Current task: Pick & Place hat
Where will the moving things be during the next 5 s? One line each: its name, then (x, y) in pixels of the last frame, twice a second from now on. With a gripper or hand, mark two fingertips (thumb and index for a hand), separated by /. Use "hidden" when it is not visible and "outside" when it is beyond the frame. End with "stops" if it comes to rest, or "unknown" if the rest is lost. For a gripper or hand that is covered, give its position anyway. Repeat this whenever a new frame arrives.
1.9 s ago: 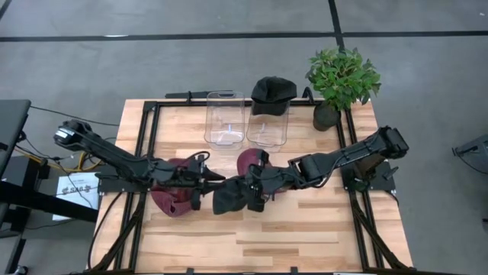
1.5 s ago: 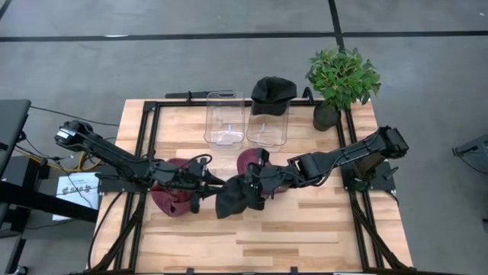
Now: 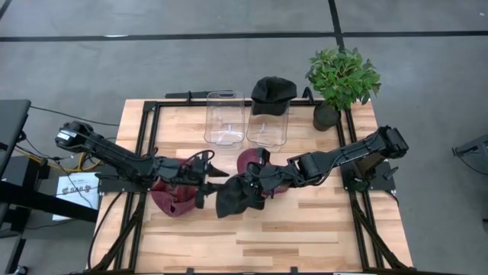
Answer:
black cap: (234, 196) (234, 195) (234, 194) (232, 192) (229, 191) (228, 192) (228, 191) (227, 191) (228, 191) (232, 186) (247, 163)
robot's left gripper: (229, 176)/(228, 185) (229, 180)/(227, 191) (228, 180)/(227, 190) (228, 179)/(228, 182) (223, 178)/(223, 178) (223, 180)/(223, 180) (223, 180)/(223, 180) (223, 180)/(223, 180) (223, 179)/(223, 180) (222, 178)/(221, 185) (216, 172)/(215, 180)
robot's right gripper: (239, 178)/(239, 178) (239, 177)/(239, 177) (238, 176)/(238, 176) (239, 178)/(239, 178) (244, 181)/(244, 181) (238, 187)/(238, 182) (231, 185)/(230, 177) (229, 187)/(229, 179) (233, 182)/(233, 182) (237, 174)/(237, 174) (256, 146)/(256, 146)

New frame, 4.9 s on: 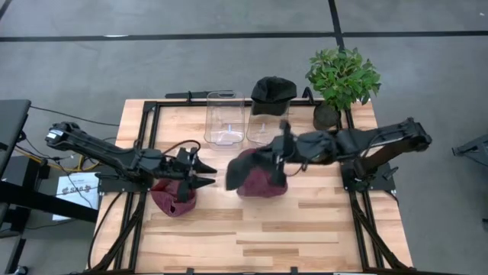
black cap: (246, 168) (255, 131) (262, 109) (265, 104) (270, 98) (270, 98) (270, 99) (268, 126) stops
robot's left gripper: (217, 172)/(215, 180) (213, 168)/(211, 177) (202, 160)/(199, 170) (205, 157)/(203, 168) stops
robot's right gripper: (253, 151)/(253, 151) (267, 113)/(267, 113) (268, 92)/(268, 92) (269, 91)/(269, 91) (281, 83)/(281, 83) (276, 87)/(279, 84) (277, 83)/(281, 79) (275, 77)/(277, 74) (256, 109)/(256, 107) (262, 142)/(262, 142) (269, 132)/(269, 132)

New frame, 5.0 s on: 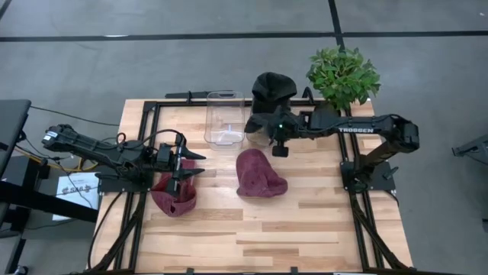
robot's right gripper: (269, 132)/(269, 132) (275, 95)/(275, 95) (285, 75)/(285, 75) (279, 79)/(279, 79) (256, 118)/(257, 115) (265, 152)/(265, 152) (262, 140)/(262, 140) (263, 138)/(263, 138) (264, 140)/(264, 140) (264, 141)/(264, 141) (273, 120)/(273, 120)

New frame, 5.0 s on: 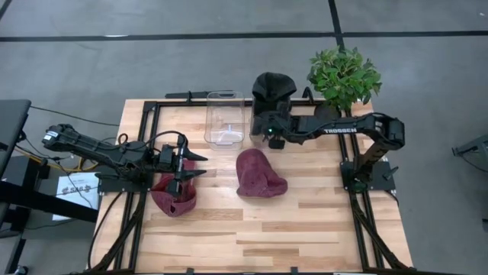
black cap: (271, 123) (271, 110) (272, 102) stops
human hand: outside outside (303, 273)/(311, 264) (298, 268)/(306, 257) (293, 262)/(300, 250) (288, 259)/(294, 248) (291, 266)/(299, 256) (295, 273)/(303, 265) outside outside outside
robot's left gripper: (208, 160)/(206, 170) (208, 160)/(206, 170) (208, 160)/(206, 170) (208, 160)/(206, 170) (208, 160)/(206, 170) (208, 159)/(206, 170) (208, 160)/(206, 170) (208, 159)/(206, 170) (215, 164)/(214, 174) stops
robot's right gripper: (273, 120)/(273, 120) (275, 98)/(275, 98) (276, 83)/(276, 83) (271, 80)/(271, 80) (267, 87)/(267, 87) (260, 92)/(260, 92) (267, 90)/(267, 90) (264, 95)/(264, 95) (263, 134)/(263, 134) (274, 173)/(274, 173) (278, 187)/(278, 187)

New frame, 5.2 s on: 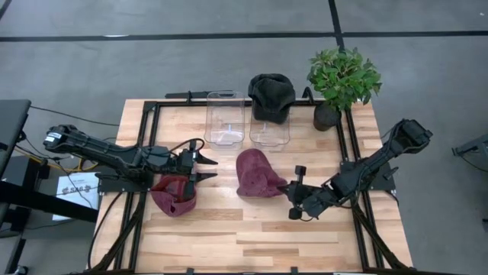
maroon cap: (258, 176) (258, 176) (258, 176) (258, 176) (258, 176) (258, 175) (259, 182) (263, 185) (265, 168) (262, 156) (258, 143)
robot's left gripper: (218, 164)/(217, 174) (218, 164)/(217, 174) (218, 164)/(217, 174) (218, 164)/(217, 173) (218, 164)/(217, 173) (218, 163)/(217, 173) (218, 161)/(218, 171) (218, 161)/(218, 171) (230, 168)/(229, 178) (238, 166)/(238, 175) (237, 161)/(238, 170)
robot's right gripper: (277, 188)/(277, 188) (276, 189)/(276, 189) (279, 189)/(279, 189) (277, 202)/(277, 199) (273, 203)/(273, 193) (275, 191)/(277, 182) (271, 187)/(271, 187) (273, 175)/(273, 175) (273, 155)/(273, 155) (270, 140)/(270, 140) (267, 127)/(267, 127)

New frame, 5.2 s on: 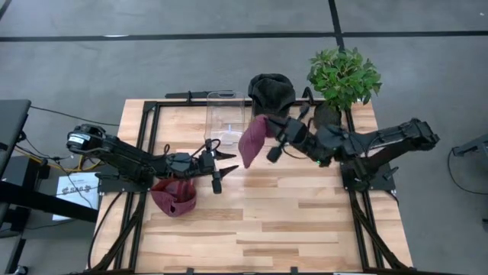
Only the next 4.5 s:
maroon cap: (256, 137) (244, 134) (241, 134) (241, 138) (242, 142) (244, 145) (244, 147) (243, 149) (242, 153) (241, 156)
robot's left gripper: (236, 157)/(238, 166) (233, 151)/(237, 160) (231, 148)/(235, 156) (230, 146)/(234, 154) (230, 146)/(234, 154) (230, 146)/(234, 154) (229, 145)/(233, 153) (229, 144)/(233, 152) (233, 150)/(236, 158) (234, 152)/(236, 157)
robot's right gripper: (263, 118)/(263, 118) (245, 125)/(245, 125) (250, 123)/(250, 123) (255, 126)/(255, 126) (255, 135)/(255, 135) (256, 142)/(256, 142) (257, 143)/(257, 143) (257, 146)/(257, 146) stops

